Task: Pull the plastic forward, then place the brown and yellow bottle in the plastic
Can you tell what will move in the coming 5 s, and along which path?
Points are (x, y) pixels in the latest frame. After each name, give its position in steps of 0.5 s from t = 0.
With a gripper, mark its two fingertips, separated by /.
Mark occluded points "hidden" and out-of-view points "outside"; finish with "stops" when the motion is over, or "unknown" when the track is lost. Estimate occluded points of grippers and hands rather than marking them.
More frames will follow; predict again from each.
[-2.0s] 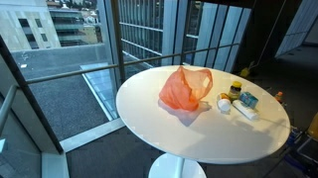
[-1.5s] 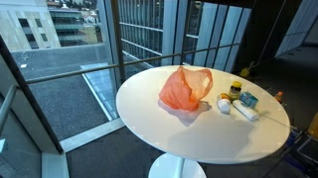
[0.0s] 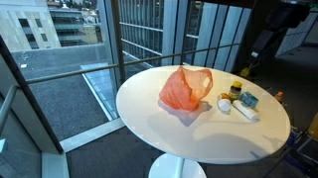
orange plastic bag: (185, 89) (185, 89) (185, 89) (185, 89) (185, 89) (184, 89) (187, 90) (196, 94) (208, 100) (224, 109) (230, 113)
black robot gripper: (253, 57)/(256, 61) (237, 66)/(246, 67) (224, 76)/(237, 76) (215, 77)/(229, 75) (206, 77)/(218, 74) (204, 78)/(211, 76) (210, 82)/(213, 80) (222, 87)/(225, 85) (238, 92)/(240, 90) (258, 97)/(259, 94) (262, 94)/(265, 91)

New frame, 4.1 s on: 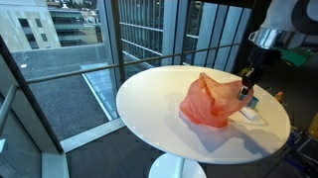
orange plastic bag: (213, 102) (228, 111) (231, 114) stops
brown and yellow bottle: (235, 91) (235, 91) (235, 91) (235, 91) (235, 91) (235, 91) (235, 91) (235, 91) (235, 91) (234, 87) (236, 73)
black robot gripper: (243, 94)/(245, 92) (262, 98)/(263, 95) (261, 93)/(266, 90) (263, 80)/(269, 79) (256, 73)/(264, 74) (247, 75)/(257, 75) (241, 79)/(251, 79) (234, 84)/(245, 83) (233, 86)/(241, 84) (234, 81)/(240, 80) (238, 64)/(244, 64)

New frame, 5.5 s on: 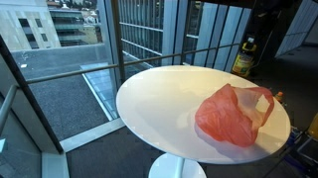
brown and yellow bottle: (244, 60) (252, 62) (254, 79) (248, 88) (239, 96) (234, 103) (232, 109) (232, 113) (232, 114) (232, 114) hidden
black robot gripper: (249, 46)/(252, 47) (259, 47)/(259, 48) (261, 66)/(259, 65) (252, 77)/(251, 75) (241, 87)/(243, 84) (235, 93)/(239, 91) (233, 99)/(238, 97) (232, 103)/(239, 100) (234, 98)/(242, 94) (244, 89)/(248, 84) (269, 72)/(269, 71)

